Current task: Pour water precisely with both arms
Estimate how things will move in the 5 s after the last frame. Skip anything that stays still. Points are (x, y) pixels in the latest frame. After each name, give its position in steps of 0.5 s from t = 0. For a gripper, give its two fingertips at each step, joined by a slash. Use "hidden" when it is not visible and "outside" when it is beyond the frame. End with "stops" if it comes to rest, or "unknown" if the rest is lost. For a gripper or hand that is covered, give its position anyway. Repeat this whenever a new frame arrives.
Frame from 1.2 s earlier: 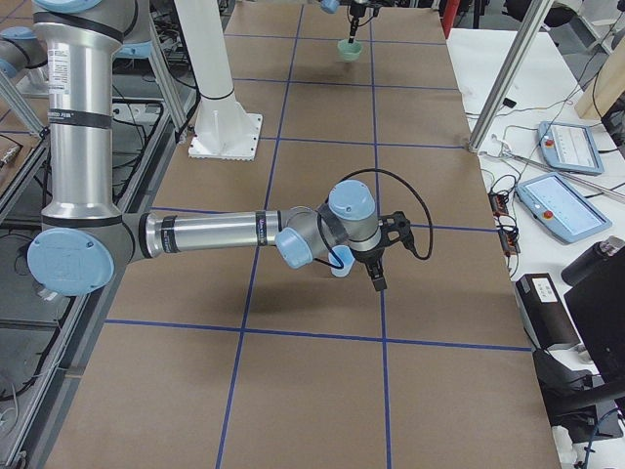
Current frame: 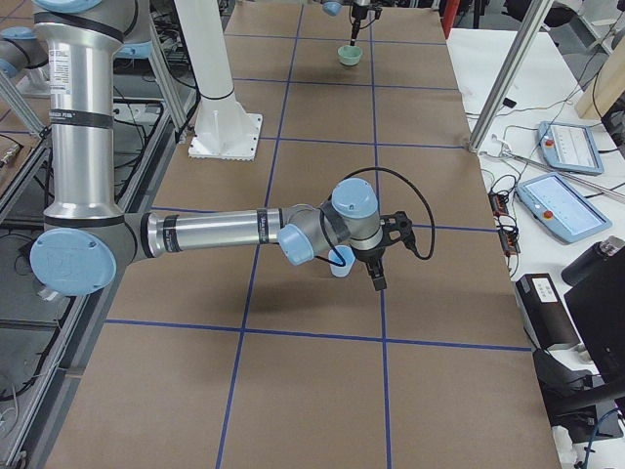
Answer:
robot's left gripper: (351, 45)/(350, 47) (363, 26)/(361, 32) outside/(369, 1) outside outside outside stops
robot's right gripper: (371, 256)/(381, 285) (375, 249)/(382, 278) (378, 243)/(383, 273) (371, 252)/(375, 281) (367, 256)/(371, 286) (360, 264)/(362, 294) (357, 267)/(359, 298) (356, 266)/(359, 297) stops

